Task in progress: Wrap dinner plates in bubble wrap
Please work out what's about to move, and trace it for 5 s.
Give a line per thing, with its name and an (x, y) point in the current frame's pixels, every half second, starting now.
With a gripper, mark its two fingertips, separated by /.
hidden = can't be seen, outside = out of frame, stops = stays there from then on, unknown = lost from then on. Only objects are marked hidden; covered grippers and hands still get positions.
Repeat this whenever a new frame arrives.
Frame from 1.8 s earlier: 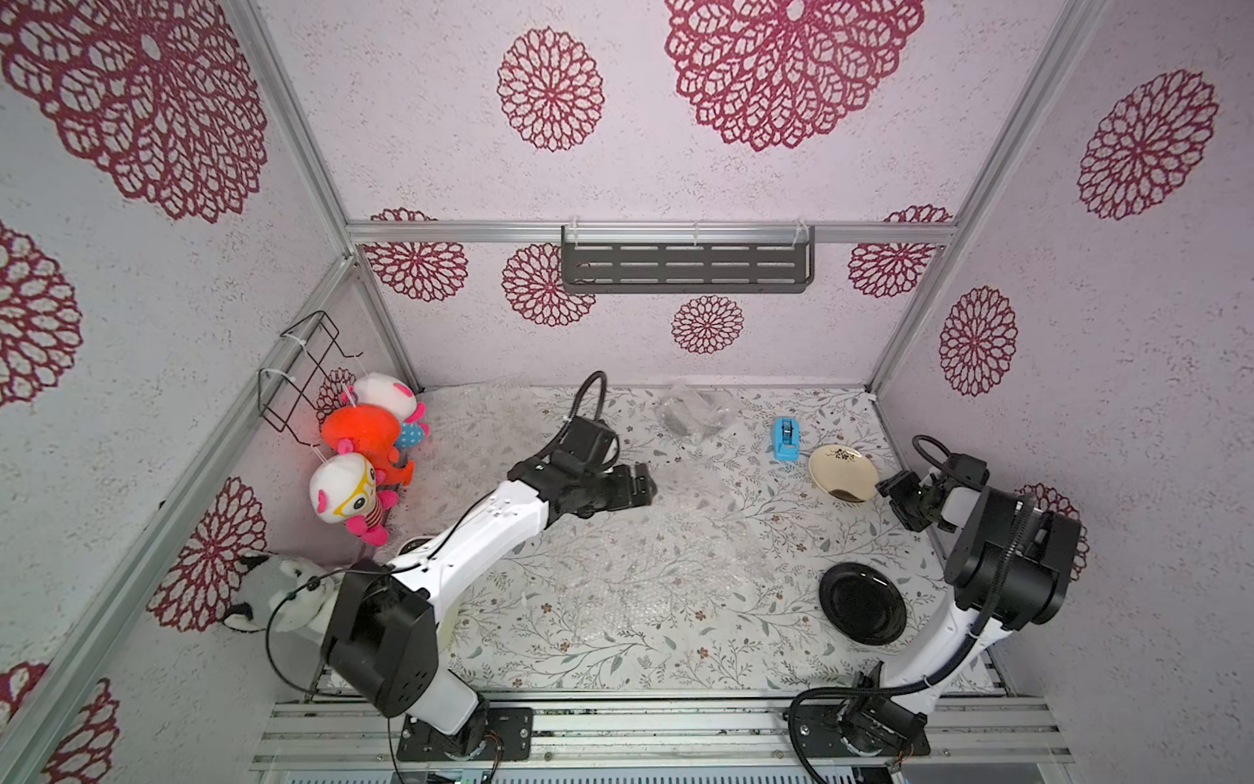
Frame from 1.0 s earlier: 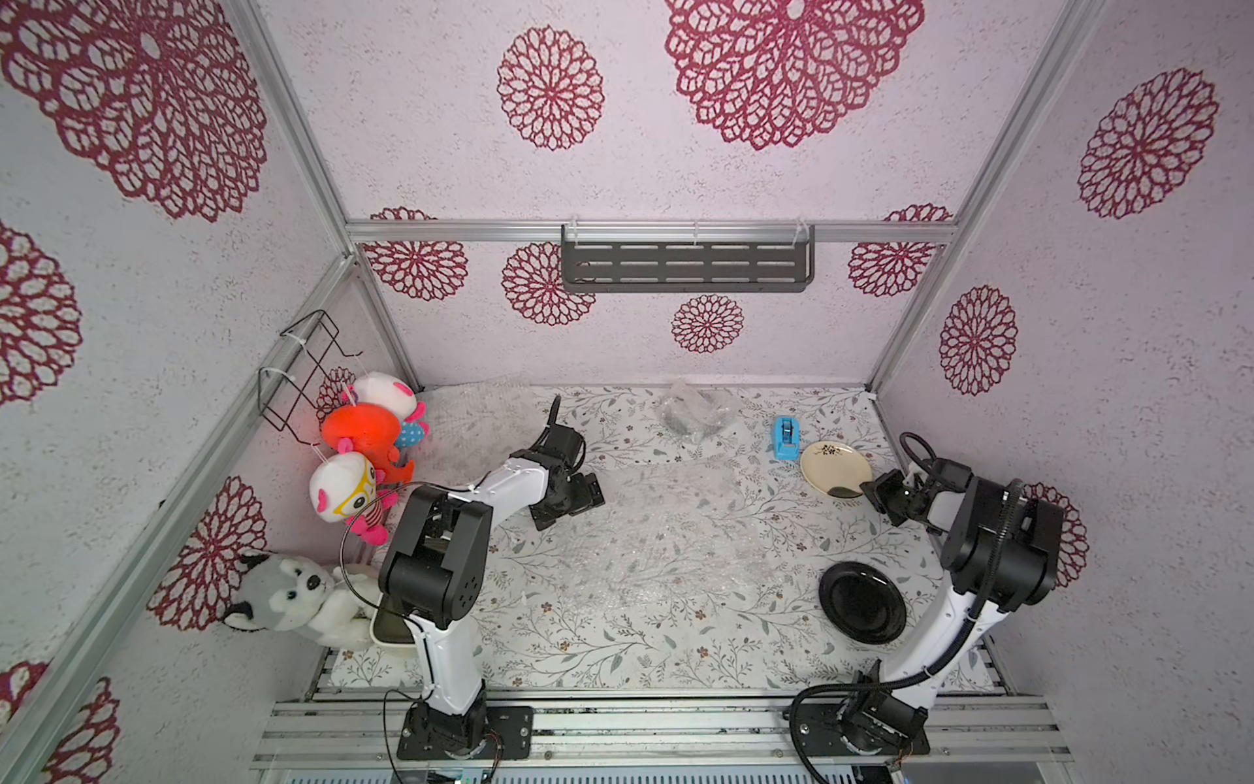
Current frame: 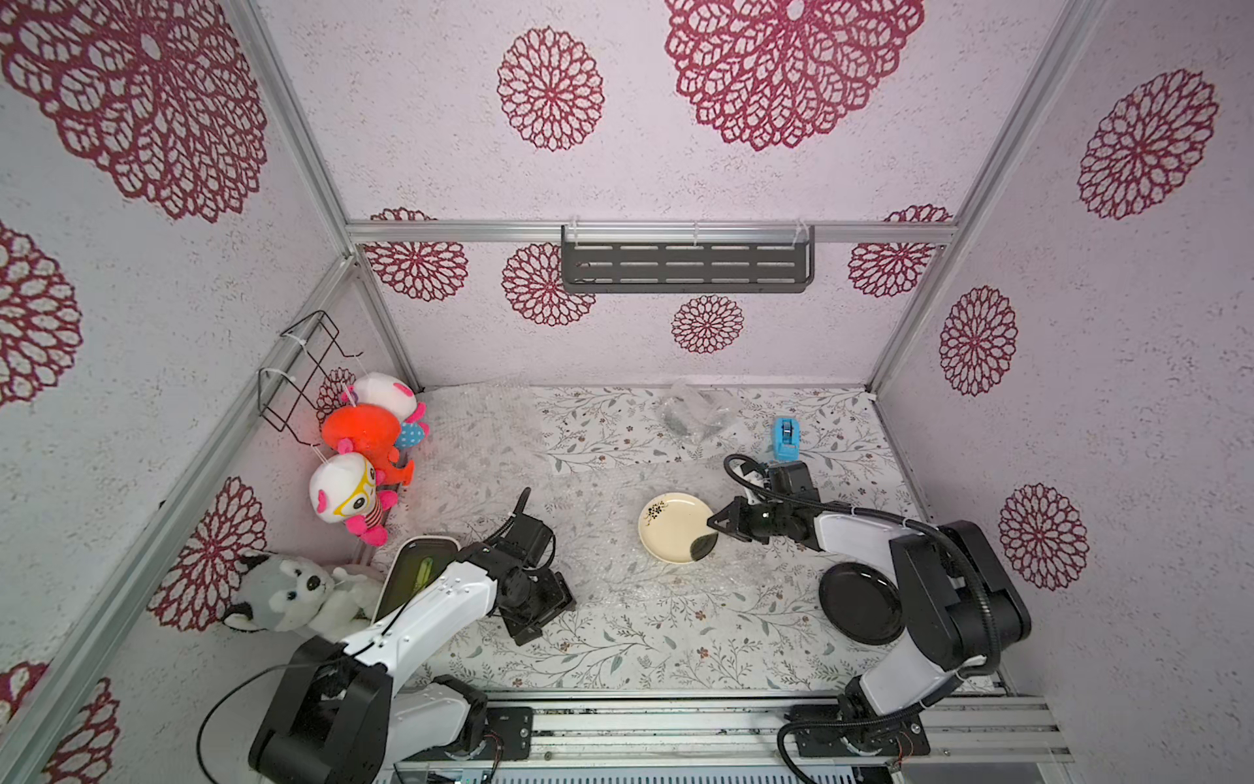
cream dinner plate: (678, 527) (664, 529) (662, 525) (647, 531) (660, 517) stops
clear bubble wrap sheet: (660, 533) (660, 533) (660, 533) (660, 533) (686, 531) stops
robot's left gripper: (544, 633)/(575, 609) (566, 604)/(587, 590) (580, 591)/(581, 590) (581, 591)/(582, 590) (627, 510)/(629, 510) (632, 519)/(633, 518) (627, 520)/(646, 511) (637, 505)/(646, 502) (656, 519)/(659, 518) stops
robot's right gripper: (710, 522)/(711, 522) (694, 523)/(695, 524) (691, 520)/(692, 520) (676, 524)/(677, 524) (671, 518)/(701, 519) (636, 545)/(662, 525) (639, 520)/(640, 519) (659, 521)/(660, 521) (659, 517)/(670, 520) (668, 581)/(678, 553) (674, 588)/(675, 581)

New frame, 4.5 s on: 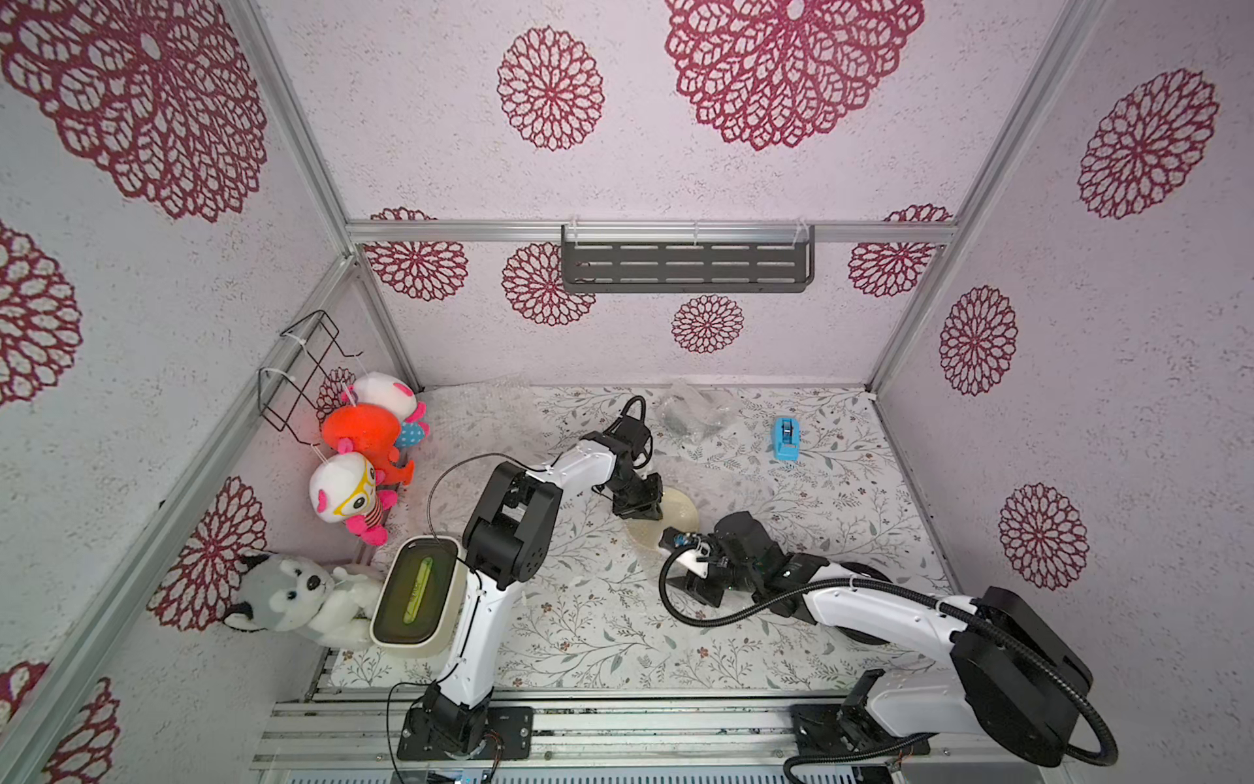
robot's right gripper: (668, 581)/(678, 553) (674, 588)/(675, 581) (671, 528)/(671, 527) (679, 538)/(682, 510) (654, 592)/(654, 560) (664, 598)/(662, 568) (676, 574)/(676, 572) (676, 535)/(676, 533) (673, 539)/(673, 537) (674, 524)/(674, 522) (677, 524)/(677, 523)

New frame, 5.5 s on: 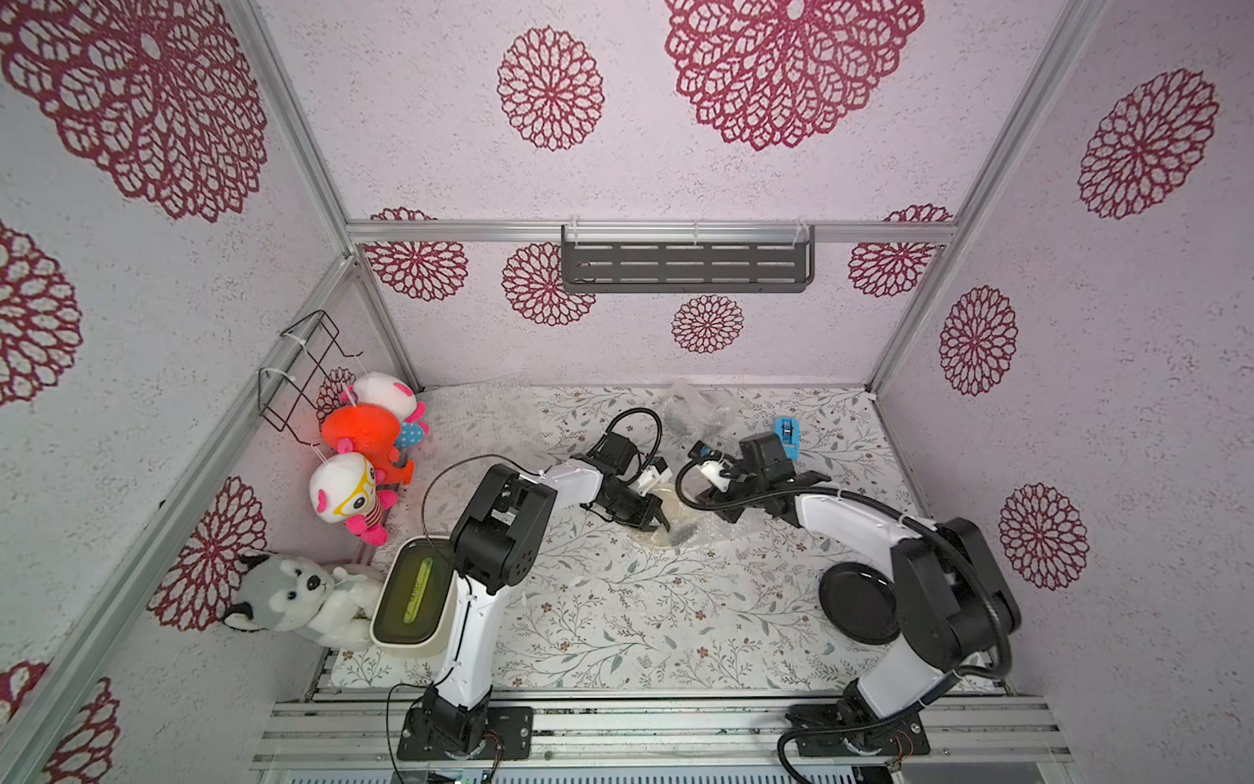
clear bubble wrap sheet: (694, 506) (694, 506) (691, 506) (681, 505) (668, 503) (659, 502) (654, 502) stops
robot's left gripper: (667, 530)/(668, 530) (668, 531)/(668, 531) (667, 530)/(668, 531) (665, 528)/(666, 528) (655, 524)/(659, 524) (648, 520)/(649, 519) (637, 519)/(650, 513) (623, 515)/(639, 505) (647, 516)/(658, 512) (649, 524)/(649, 524) (648, 527)/(649, 527)
robot's right gripper: (699, 499)/(711, 482) (769, 540)/(795, 550) (745, 516)/(754, 521) (691, 482)/(691, 483) (670, 522)/(671, 522) (653, 511)/(654, 511) (654, 525)/(655, 525) (653, 526)/(654, 526) (647, 534)/(648, 534) (684, 480)/(705, 483) (656, 476)/(656, 476)

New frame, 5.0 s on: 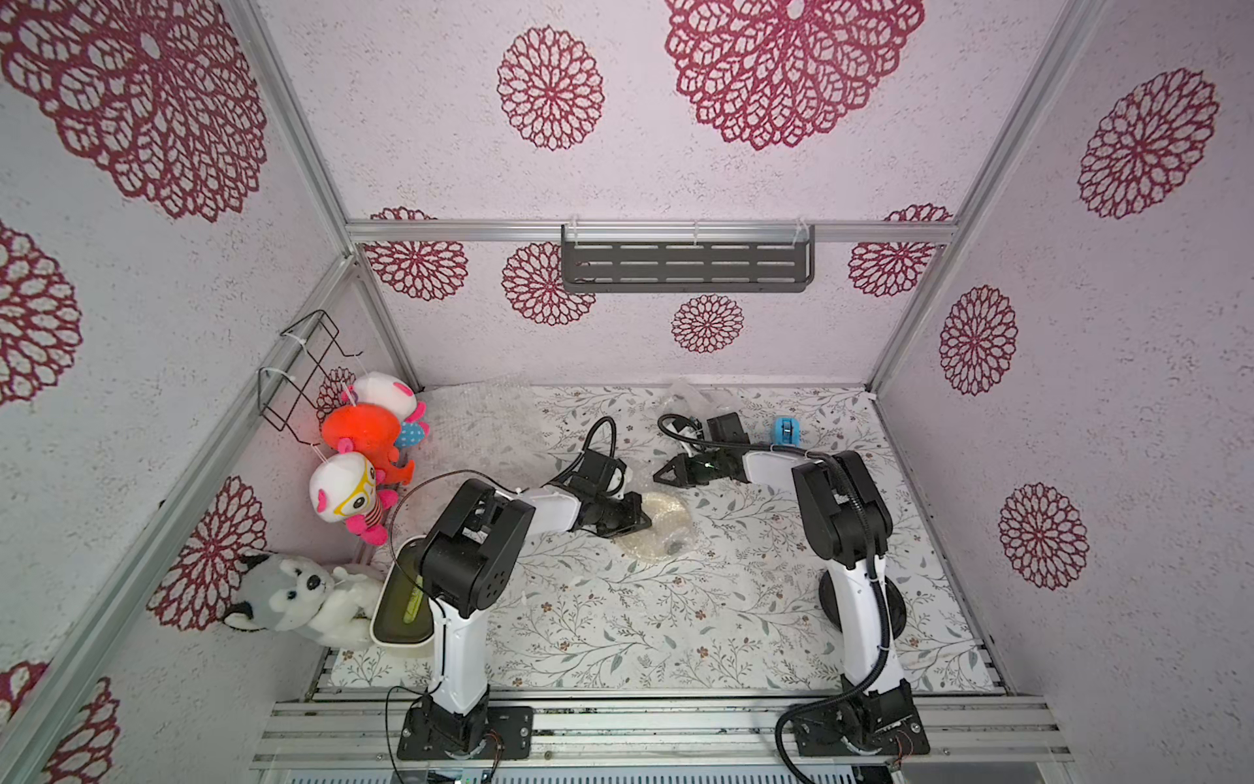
cream dinner plate: (652, 525) (651, 531) (649, 537) (645, 545) (644, 546) (643, 549) (643, 552) (643, 553) (644, 554) (648, 561) (656, 568)
clear bubble wrap sheet: (652, 510) (651, 517) (649, 523) (645, 530) (644, 532) (643, 537) (643, 539) (643, 539) (643, 540) (647, 553) (656, 565)
robot's left gripper: (648, 527)/(649, 527) (647, 532)/(648, 532) (651, 537)/(651, 537) (619, 502)/(627, 497) (646, 532)/(647, 532) (645, 532)/(646, 532) (635, 532)/(642, 527) (581, 490)/(613, 474) (617, 478)/(618, 478) (663, 535)/(664, 535) (670, 568)/(671, 567)
robot's right gripper: (656, 476)/(656, 476) (658, 507)/(659, 506) (667, 530)/(666, 529) (659, 537)/(659, 536) (659, 539)/(657, 532) (660, 495)/(671, 484) (647, 534)/(651, 534) (648, 536)/(652, 536) (649, 537)/(651, 537) (649, 544)/(652, 544) (664, 537)/(674, 539)

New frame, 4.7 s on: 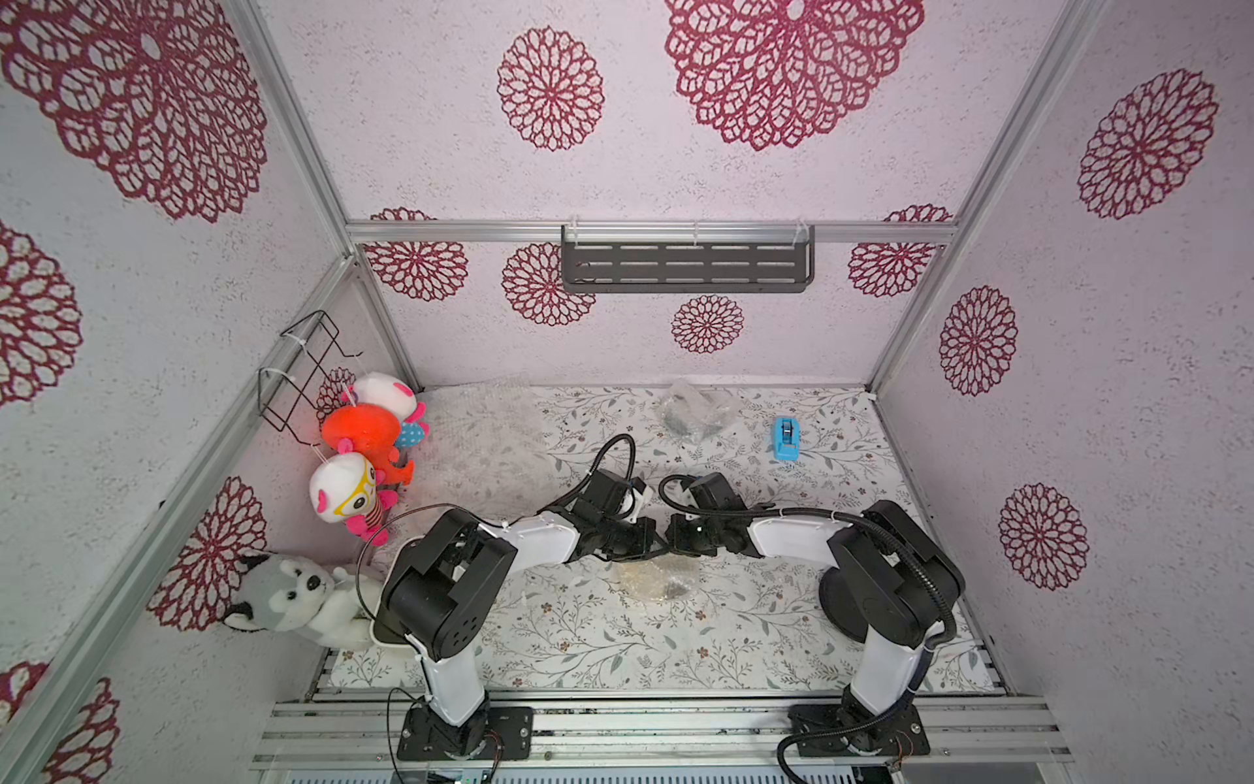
robot's right gripper: (659, 543)/(664, 544) (692, 514)/(702, 515) (688, 608)/(690, 607) (672, 583)/(675, 583) (676, 563)/(686, 563) (676, 505)/(690, 517) (663, 522)/(672, 531) (674, 539)/(675, 539) (676, 537)/(677, 538) (686, 560)/(687, 560) (691, 556)/(692, 556)

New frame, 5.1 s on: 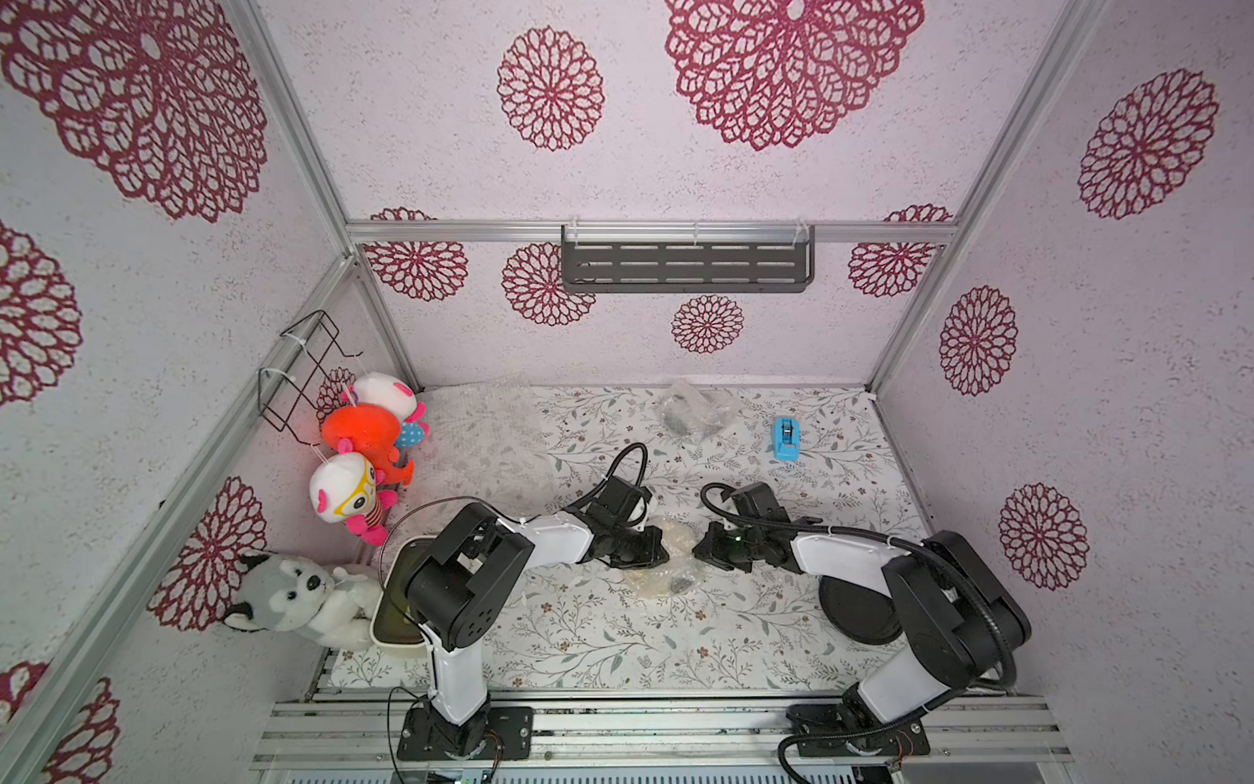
robot's right gripper: (694, 552)/(697, 554) (670, 536)/(672, 537) (678, 561)/(679, 562) (679, 561)/(680, 561) (679, 560)/(680, 561) (738, 481)/(755, 489) (815, 442)/(832, 452) (787, 428)/(801, 432) (787, 435)/(797, 437) stops

